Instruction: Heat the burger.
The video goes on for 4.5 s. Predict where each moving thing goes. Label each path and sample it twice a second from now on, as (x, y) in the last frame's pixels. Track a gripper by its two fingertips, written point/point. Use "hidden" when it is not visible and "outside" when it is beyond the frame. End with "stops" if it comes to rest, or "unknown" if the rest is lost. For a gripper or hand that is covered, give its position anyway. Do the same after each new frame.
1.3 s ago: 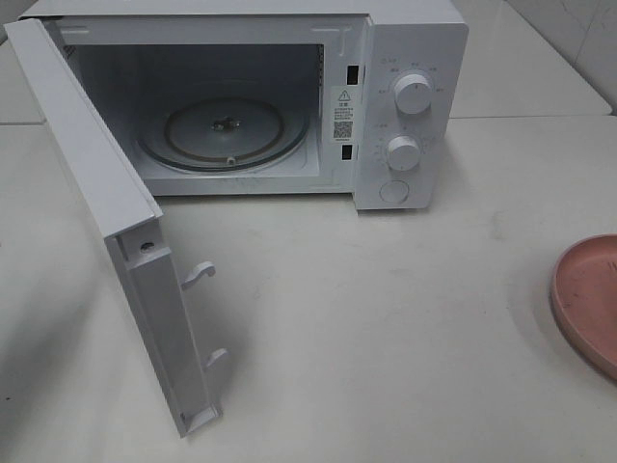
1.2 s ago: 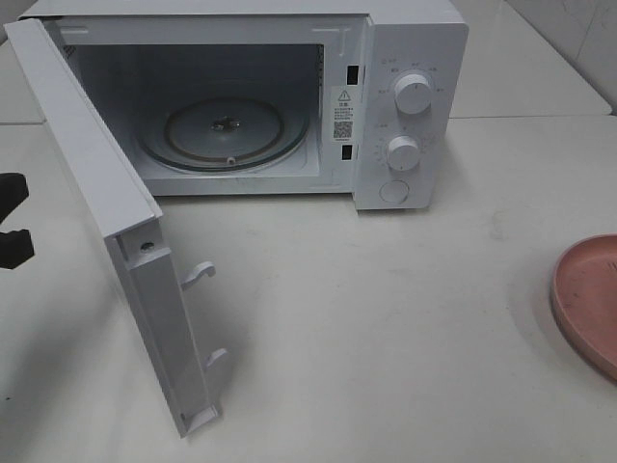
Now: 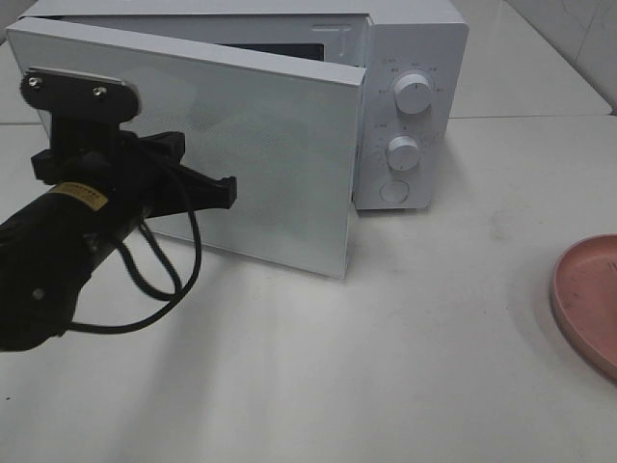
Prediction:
white microwave door: (191, 147) (194, 135) (197, 123) (198, 118) stops
black robot gripper: (234, 191)/(182, 145) (276, 173)/(224, 133) (317, 154)/(265, 122) (326, 137)/(270, 108) (340, 188)/(297, 159) (210, 287)/(224, 247) outside outside outside outside

